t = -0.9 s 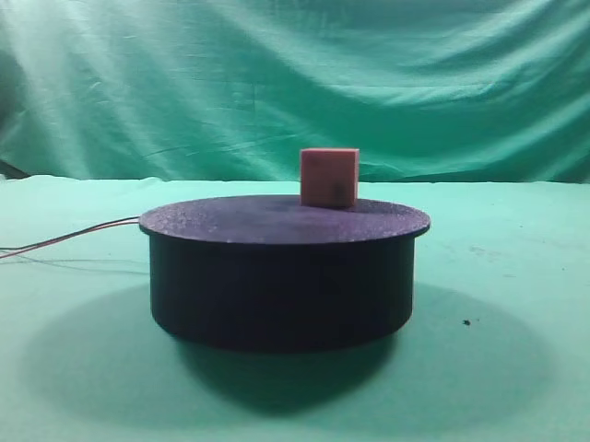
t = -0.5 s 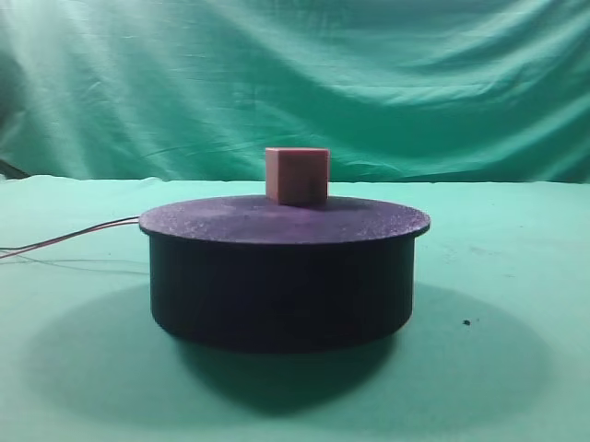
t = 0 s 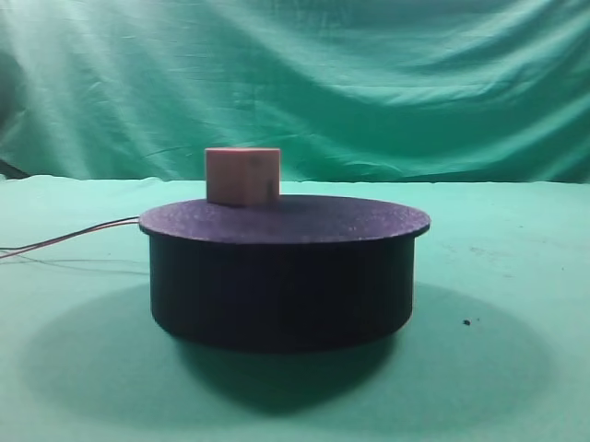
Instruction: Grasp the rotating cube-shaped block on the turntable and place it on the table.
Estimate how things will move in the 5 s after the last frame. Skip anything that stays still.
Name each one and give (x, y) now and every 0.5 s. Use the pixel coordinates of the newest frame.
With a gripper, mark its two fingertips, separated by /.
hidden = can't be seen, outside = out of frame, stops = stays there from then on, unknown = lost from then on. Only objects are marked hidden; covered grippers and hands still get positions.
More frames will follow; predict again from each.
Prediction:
reddish-pink cube block: (242, 176) (204, 180) (195, 186) (225, 191) (300, 194) (351, 190) (374, 173) (427, 161) (538, 251) (565, 273) (565, 273)
black robot gripper: outside outside outside outside (369, 0)/(535, 87) (335, 42)/(498, 115) (330, 117)/(429, 142) (381, 151)/(446, 142) (468, 225)/(562, 213) (554, 32)/(588, 28) outside

